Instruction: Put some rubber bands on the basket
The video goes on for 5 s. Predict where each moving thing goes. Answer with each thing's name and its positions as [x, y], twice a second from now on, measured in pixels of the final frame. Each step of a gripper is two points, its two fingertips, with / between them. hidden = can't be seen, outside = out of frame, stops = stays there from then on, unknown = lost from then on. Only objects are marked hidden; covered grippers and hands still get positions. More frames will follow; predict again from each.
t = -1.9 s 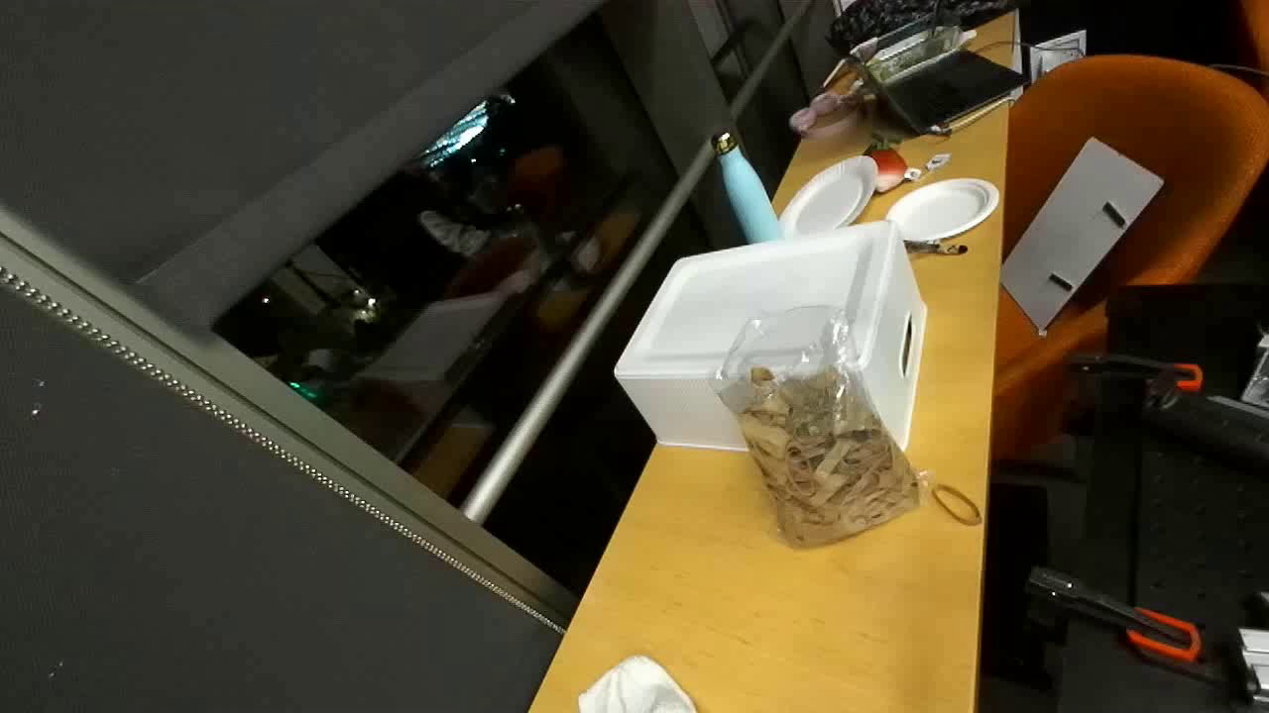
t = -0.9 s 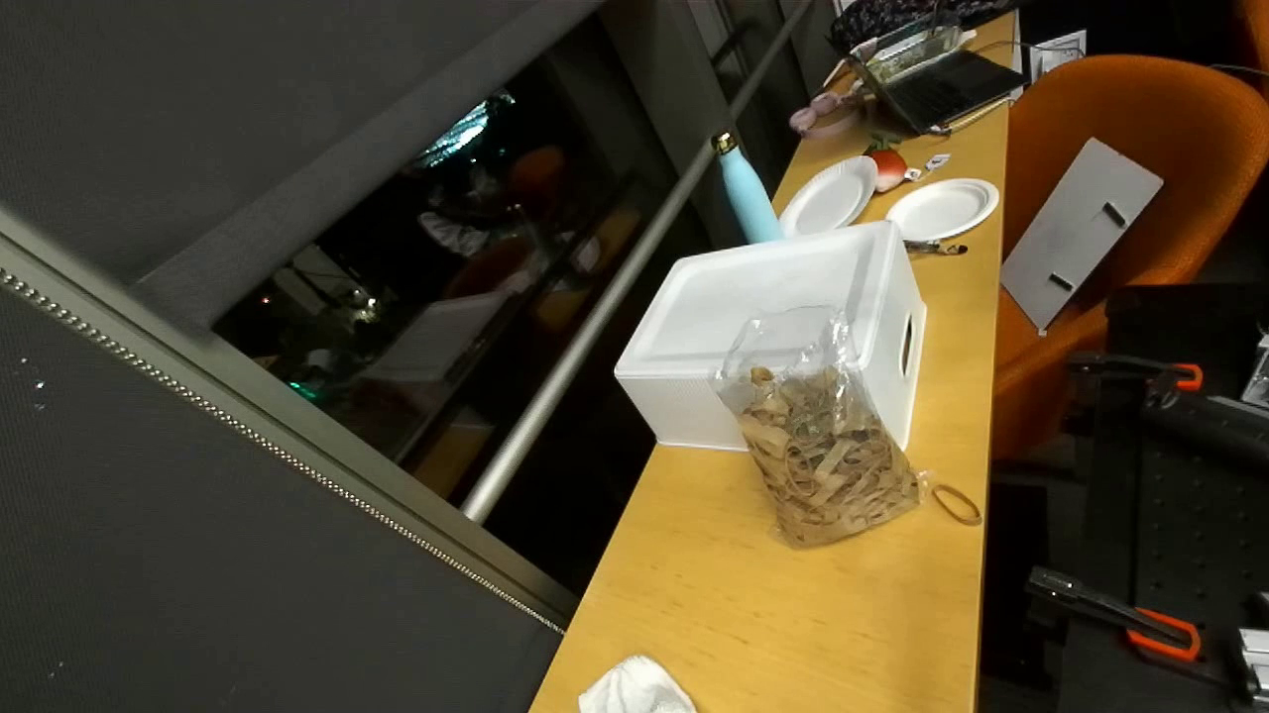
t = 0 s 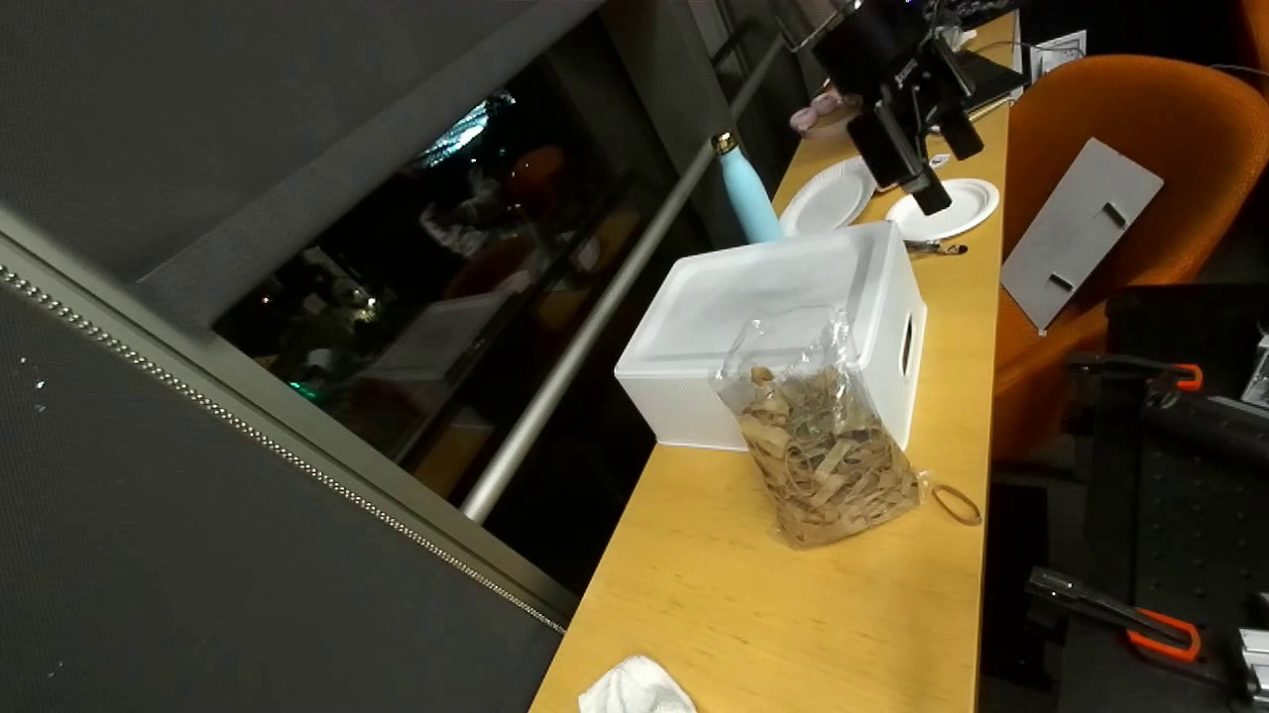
small bunch of tan rubber bands: [767, 388] [767, 388] [767, 388] [767, 388] [767, 388] [767, 388] [767, 388] [767, 389] [767, 391] [769, 403] [773, 416]
gripper: [973, 156]/[943, 207] [901, 198]/[882, 252] [844, 238]/[835, 296] [811, 227]/[804, 285] [805, 260]/[803, 284] [765, 296]/[765, 297] [748, 341]/[748, 342] [783, 360]/[783, 361] [802, 361]/[802, 362] [799, 387]/[799, 391] [788, 382]/[796, 418]

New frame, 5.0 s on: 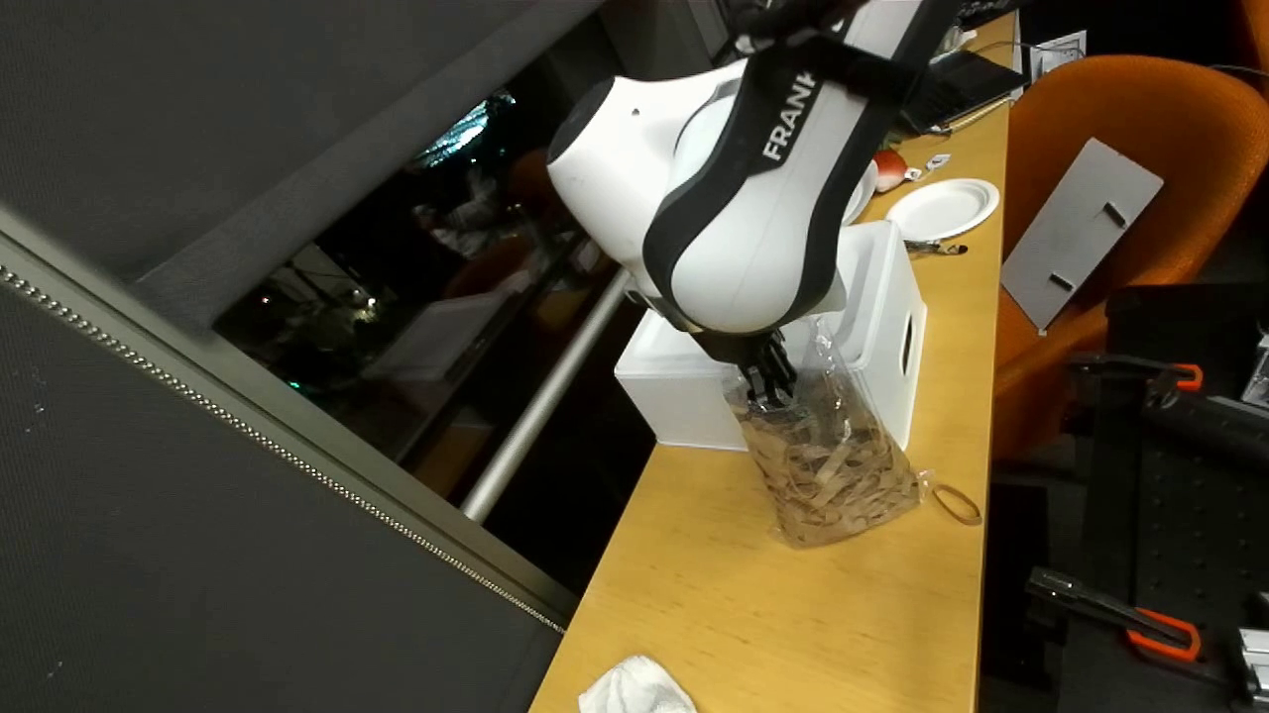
large clump of tan rubber bands: [809, 428] [809, 428] [809, 432] [809, 436] [811, 437] [810, 431] [789, 401] [759, 360] [730, 320] [711, 275] [730, 234]
small bunch of tan rubber bands: [773, 416] [775, 423] [778, 432] [781, 436] [781, 436] [777, 430] [757, 413] [730, 390] [703, 367] [705, 371] [709, 376]
single tan rubber band: hidden hidden hidden hidden hidden hidden hidden hidden [690, 368] [698, 469] [688, 510]
single tan rubber band: hidden hidden hidden hidden hidden hidden hidden hidden [732, 345] [749, 320] [754, 313]
gripper: [788, 382]/[796, 418] [788, 370]/[802, 431] [798, 380]/[813, 442] [804, 388]/[818, 444] [812, 410]/[817, 430] [806, 412]/[806, 416] [789, 396]/[790, 400] [756, 350]/[756, 354] [723, 313]/[723, 317] [712, 274]/[712, 278] [733, 230]/[733, 233]

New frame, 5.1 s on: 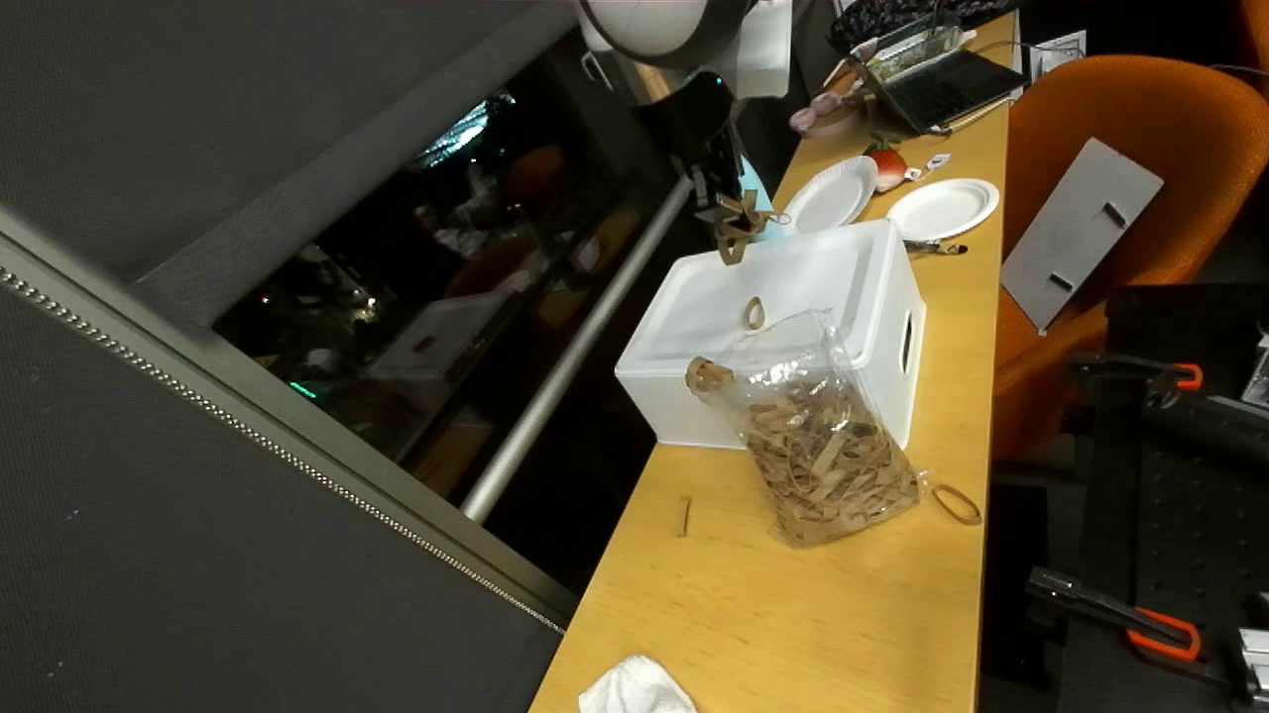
large clump of tan rubber bands: [738, 224] [743, 238] [749, 252] [754, 266] [759, 279] [763, 291] stops
gripper: [742, 223]/[742, 227] [772, 229]/[772, 232] [765, 254]/[765, 257] [755, 254]/[755, 268] [748, 240]/[747, 278] [729, 260]/[723, 307] [704, 270]/[690, 321] [685, 288]/[668, 341] [661, 322]/[642, 379] [655, 345]/[634, 404] [670, 340]/[645, 401]

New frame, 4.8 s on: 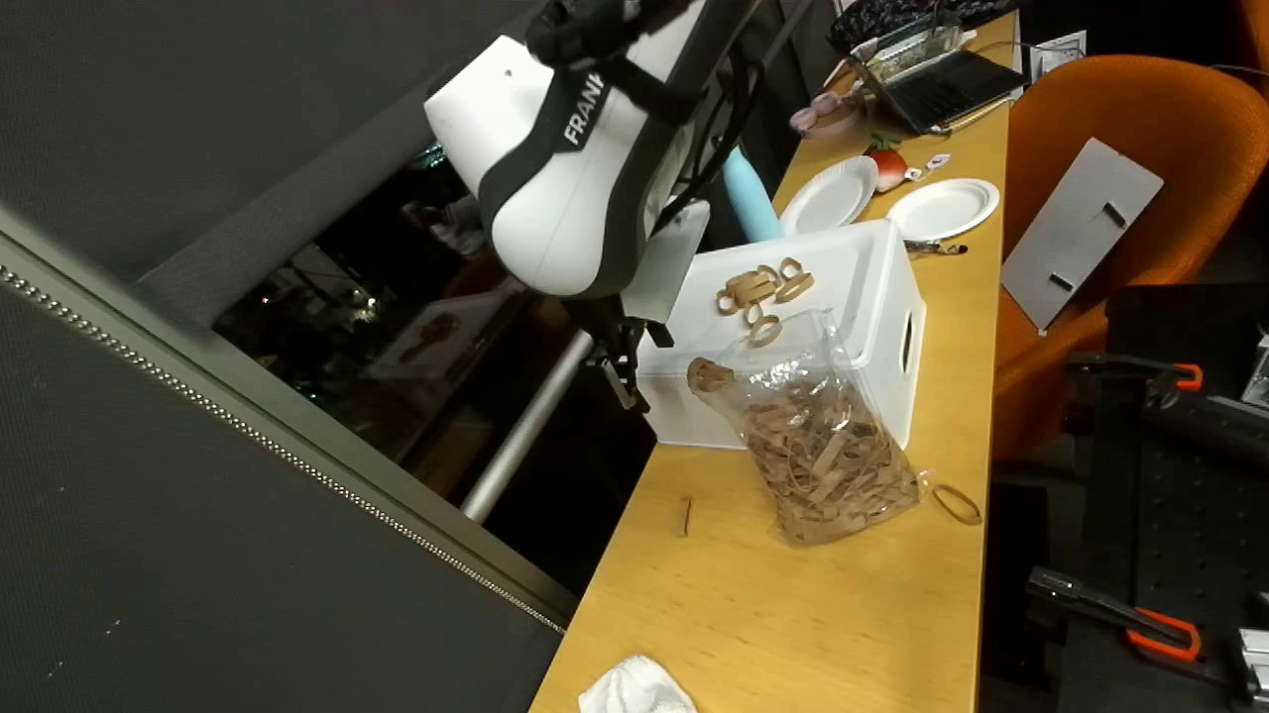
small bunch of tan rubber bands: [710, 376] [710, 376] [710, 376] [714, 375] [726, 381] [738, 381] [748, 366] [774, 372] [781, 338] [757, 232] [734, 219]
gripper: [664, 345]/[641, 405] [682, 335]/[656, 396] [705, 333]/[678, 392] [710, 347]/[690, 394] [712, 376]/[706, 390] [722, 389]/[720, 392] [727, 362]/[726, 365] [764, 389]/[763, 393] [768, 346]/[767, 350] [742, 214]/[741, 217] [723, 217]/[722, 220]

